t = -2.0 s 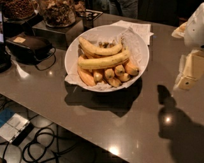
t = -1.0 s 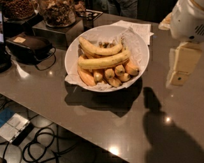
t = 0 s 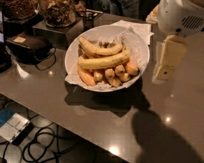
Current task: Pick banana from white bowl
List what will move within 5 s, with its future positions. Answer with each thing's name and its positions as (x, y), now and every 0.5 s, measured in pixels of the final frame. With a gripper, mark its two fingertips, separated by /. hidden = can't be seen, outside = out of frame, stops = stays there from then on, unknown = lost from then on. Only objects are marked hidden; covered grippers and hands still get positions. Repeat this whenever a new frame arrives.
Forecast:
robot gripper: (158, 82)/(150, 21) (145, 81)/(134, 20) (139, 79)/(128, 20) (134, 75)/(125, 22) (128, 72)/(121, 30) (123, 70)/(117, 35) (119, 69)/(113, 39) (116, 66)/(112, 45) (114, 67)/(110, 47) (113, 67)/(110, 48) (112, 68)/(109, 50)

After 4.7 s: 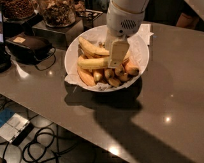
robot gripper: (113, 67)/(109, 49) (112, 68)/(109, 50) (111, 68)/(108, 52) (113, 69)/(110, 52) (113, 68)/(110, 53) (112, 69)/(110, 55) (112, 71)/(109, 56) (112, 72)/(109, 57) (112, 70)/(110, 58) (112, 68)/(110, 58) (112, 65)/(110, 54)

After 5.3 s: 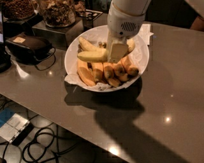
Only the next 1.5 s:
long yellow banana: (109, 54) (103, 51) (94, 51) (70, 53)
robot gripper: (113, 62)/(111, 50) (107, 61)/(105, 47) (98, 61)/(96, 46) (77, 63)/(75, 47)

